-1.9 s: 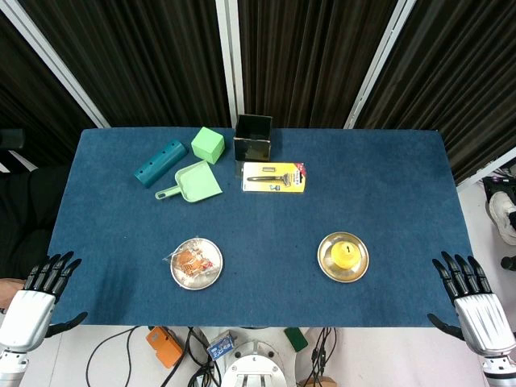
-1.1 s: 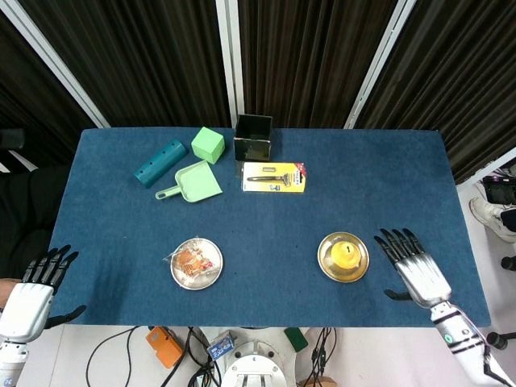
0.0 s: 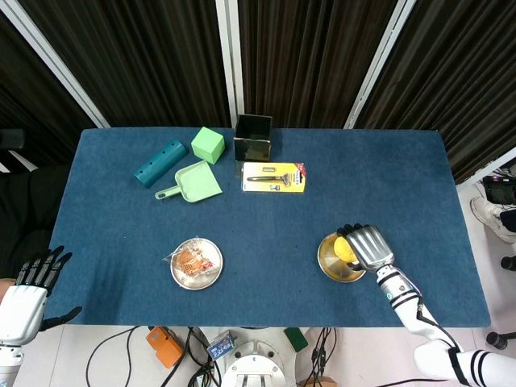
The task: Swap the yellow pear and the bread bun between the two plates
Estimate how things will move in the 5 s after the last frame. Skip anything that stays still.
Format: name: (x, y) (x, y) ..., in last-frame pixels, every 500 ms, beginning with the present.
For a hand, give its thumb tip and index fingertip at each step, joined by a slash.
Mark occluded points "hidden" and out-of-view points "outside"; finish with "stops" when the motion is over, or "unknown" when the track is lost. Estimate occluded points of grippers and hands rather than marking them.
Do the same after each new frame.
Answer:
yellow pear: (347, 249) (290, 223) (274, 222) (264, 221) stops
bread bun in clear wrapper: (191, 261) (191, 261) (191, 261) (191, 261) (191, 261) (191, 261) (189, 261) (198, 260) (264, 270) (284, 268) (284, 268)
left robot hand: (81, 308)/(72, 253) (82, 305)/(73, 252) (82, 305)/(73, 251) (103, 307)/(101, 253) (161, 306)/(172, 252) (201, 291)/(212, 244) (199, 278)/(205, 243) (204, 275)/(209, 244) (263, 285)/(273, 255) (289, 288)/(307, 246) (272, 257)/(286, 209)
right robot hand: (348, 264)/(338, 231) (291, 238)/(281, 205) (276, 242)/(260, 203) (296, 252)/(279, 206) (368, 278)/(363, 227) (410, 302)/(416, 247) (410, 304)/(413, 248) (410, 303)/(413, 247) (409, 299)/(413, 243) (415, 298)/(419, 240) (414, 298)/(417, 241)

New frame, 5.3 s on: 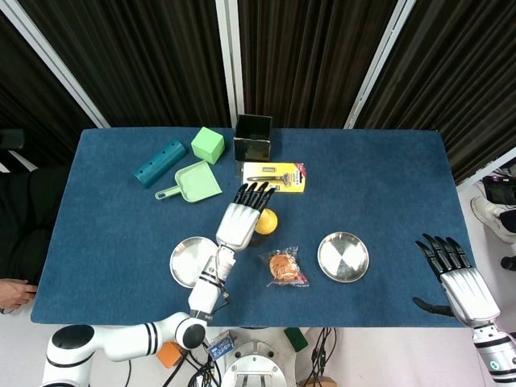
yellow pear: (264, 221) (264, 221) (266, 222) (258, 220) (208, 245) (198, 257) stops
bread bun in clear wrapper: (284, 268) (284, 268) (284, 268) (284, 268) (284, 268) (284, 268) (284, 268) (282, 267) (284, 263) (321, 253) (345, 251)
left robot hand: (263, 241)/(274, 189) (268, 239)/(272, 192) (267, 237)/(268, 206) (259, 237)/(260, 202) (211, 261)/(212, 228) (195, 276)/(201, 238) (173, 285)/(179, 240) (136, 289)/(135, 241) (131, 286)/(129, 238) (134, 286)/(132, 238) (135, 287)/(134, 239)
right robot hand: (413, 298)/(416, 241) (415, 297)/(418, 240) (416, 296)/(420, 239) (417, 296)/(422, 239) (411, 298)/(414, 241) (397, 299)/(394, 243) (362, 296)/(349, 243) (302, 286)/(280, 242) (284, 279)/(265, 245) (320, 266)/(306, 234) (346, 269)/(328, 228)

